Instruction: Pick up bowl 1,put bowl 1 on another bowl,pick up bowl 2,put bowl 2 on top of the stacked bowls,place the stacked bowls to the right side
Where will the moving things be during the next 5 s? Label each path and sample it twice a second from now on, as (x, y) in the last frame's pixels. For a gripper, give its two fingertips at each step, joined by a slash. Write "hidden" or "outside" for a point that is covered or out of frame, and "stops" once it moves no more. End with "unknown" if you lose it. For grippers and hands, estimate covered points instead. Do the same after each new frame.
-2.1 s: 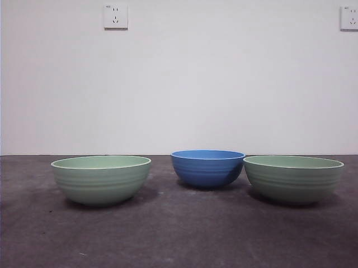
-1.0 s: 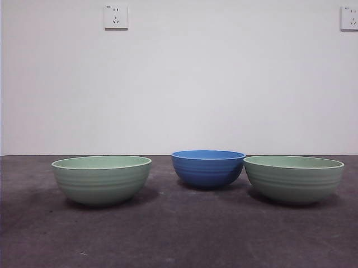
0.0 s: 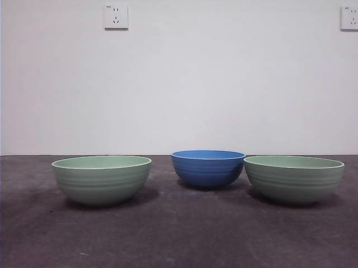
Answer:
green bowl: (294, 179) (294, 179) (294, 179) (294, 179) (293, 177) (278, 127) (235, 101) (209, 147) (208, 157) stops
left gripper: outside outside outside outside outside outside outside outside outside (30, 152)/(76, 139) (43, 166)/(89, 159)
right gripper: outside outside (315, 113)/(357, 125) (315, 162)/(353, 171) (328, 174)/(342, 177) (314, 125)/(322, 125) (267, 97)/(273, 98) (235, 140)/(245, 142) (251, 109)/(269, 113) (292, 28)/(316, 31) outside

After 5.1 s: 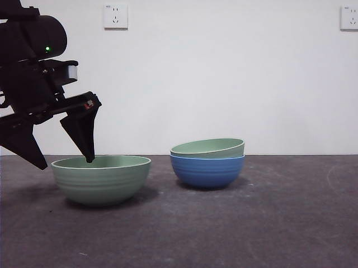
green bowl: (101, 180) (102, 177) (127, 132) (180, 87) (202, 133) (208, 139) (209, 145) (207, 151) stops
left gripper: (45, 168)/(91, 162) (57, 167)/(77, 164) (89, 125)/(95, 123) (145, 84)/(150, 82) (169, 129)/(173, 128) (174, 134)/(179, 134) (175, 132)/(187, 130) (173, 127)/(194, 125) outside outside outside
right gripper: outside outside outside outside outside outside outside outside (250, 56)/(298, 73) (223, 134)/(264, 146) (223, 152)/(248, 164)

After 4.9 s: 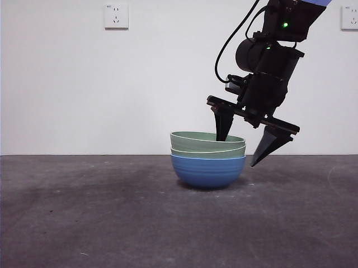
green bowl: (208, 160) (203, 161) (209, 160) (271, 140) (284, 157) (287, 162) stops
green bowl: (207, 151) (203, 150) (209, 149) (270, 130) (283, 147) (287, 153) stops
blue bowl: (208, 169) (203, 170) (209, 169) (271, 148) (284, 166) (287, 170) stops
right gripper: (219, 152)/(252, 166) (232, 154)/(240, 158) (238, 151)/(247, 156) (300, 129)/(310, 132) (313, 146)/(324, 148) (308, 154)/(328, 164) (320, 94)/(348, 102) outside outside outside outside

